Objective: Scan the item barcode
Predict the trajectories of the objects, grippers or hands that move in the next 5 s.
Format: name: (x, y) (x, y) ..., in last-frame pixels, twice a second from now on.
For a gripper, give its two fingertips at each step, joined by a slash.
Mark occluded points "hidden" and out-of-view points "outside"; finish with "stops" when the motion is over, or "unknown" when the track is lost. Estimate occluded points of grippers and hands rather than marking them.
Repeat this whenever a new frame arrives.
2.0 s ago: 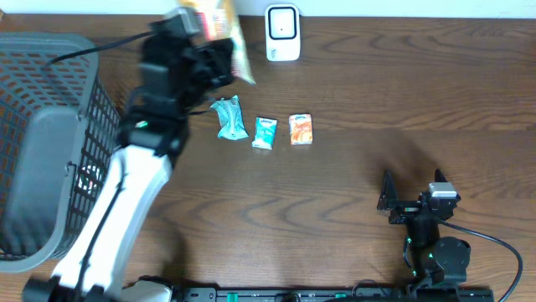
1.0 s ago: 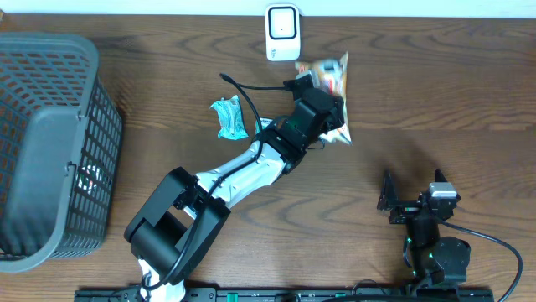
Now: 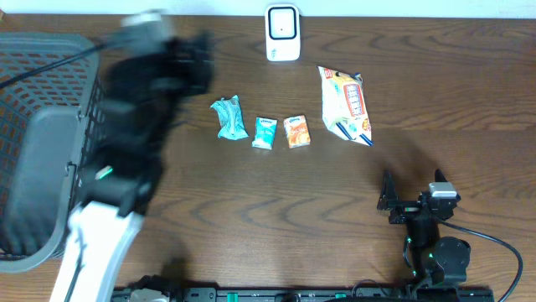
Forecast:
robot's left gripper: (160, 37)/(185, 30) outside (11, 163)/(40, 140) (52, 185)/(76, 163) (76, 188)/(96, 167) (80, 177)/(83, 174) (61, 164)/(62, 163) (35, 180)/(67, 153) (53, 169)/(92, 149) (72, 182)/(108, 163) (73, 184)/(106, 167)

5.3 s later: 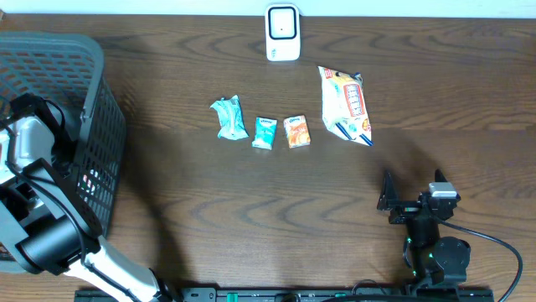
small dark green box with round logo: (89, 183) (87, 186) (90, 183) (87, 178) (60, 151) hidden hidden (267, 80) (301, 100) (305, 109) (305, 109)
robot's left gripper: (74, 184)/(97, 171) (66, 199)/(100, 176) (86, 194)/(109, 171) (89, 194)/(109, 175) (52, 163)/(75, 142) outside/(4, 66) (132, 33)/(166, 22) (253, 72)/(281, 70) (291, 90)/(318, 92) (289, 94)/(321, 97) (287, 82)/(290, 82)

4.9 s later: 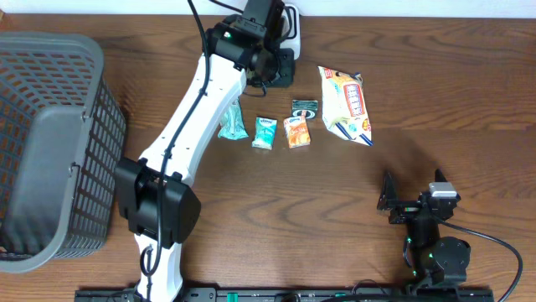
small dark green box with round logo: (305, 109) hidden hidden (304, 96) stops
robot's left gripper: (280, 77)/(289, 77) (309, 118)/(310, 118) (309, 118)/(310, 118) (300, 100)/(301, 100) (266, 94)/(297, 95) (198, 109)/(239, 108) (157, 113)/(198, 106) stops
robot's right gripper: (388, 171)/(433, 171) (388, 171)/(433, 171) (388, 171)/(433, 171) (388, 171)/(433, 171) (388, 171)/(433, 171) (388, 171)/(433, 171) (388, 171)/(433, 171) (388, 171)/(433, 171) (384, 167)/(430, 159) (429, 223)/(487, 191) (411, 124)/(485, 84)

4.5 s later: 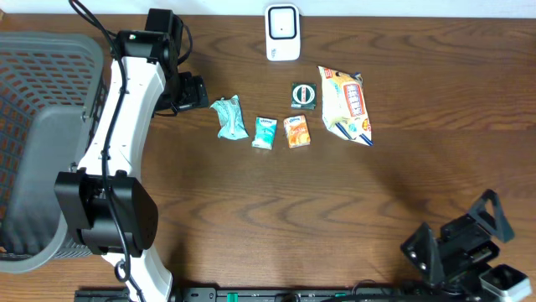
robot's right gripper: (429, 223)/(487, 191) (411, 124)/(485, 84) (348, 62)/(383, 37) (331, 89)/(361, 83) (314, 67)/(354, 57) (321, 88)/(356, 79) (324, 100)/(355, 91) (337, 102)/(362, 95) (322, 91)/(354, 82) (343, 107)/(356, 102) (335, 102)/(335, 102)

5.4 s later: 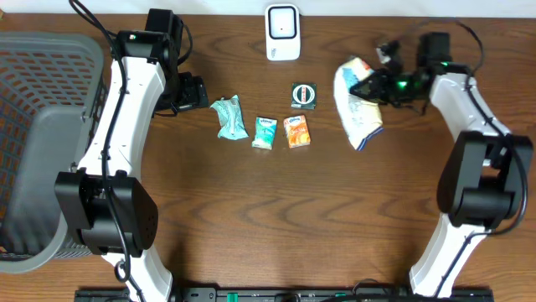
white and yellow snack bag: (358, 103) (386, 119) (389, 120) (389, 121) (407, 123) (415, 123) (414, 122) (414, 121) (414, 123) (399, 118) (378, 111)
robot's right gripper: (352, 91)/(352, 91) (383, 101)/(394, 114) (408, 79)/(418, 85) (375, 115)/(375, 115) (405, 116)/(405, 116) (412, 108)/(414, 108) (418, 156)/(418, 156) (417, 104)/(424, 105) (432, 109)/(442, 112) (389, 98)/(400, 101) (372, 89)/(380, 91)

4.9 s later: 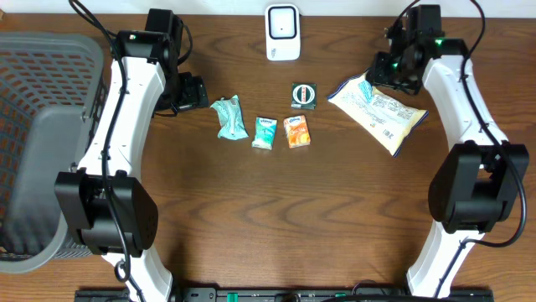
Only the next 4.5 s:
white and yellow snack bag: (378, 112) (378, 111) (378, 110) (377, 108) (375, 108) (375, 107) (374, 111) (372, 117) (372, 120) (361, 120)
robot's right gripper: (368, 78)/(378, 80) (394, 116)/(405, 117) (397, 119)/(410, 120) (377, 77)/(393, 80) (357, 98)/(374, 100) (392, 72)/(419, 73) (385, 108)/(408, 111) (366, 104)/(394, 110) (382, 97)/(418, 105) (359, 109)/(382, 116)

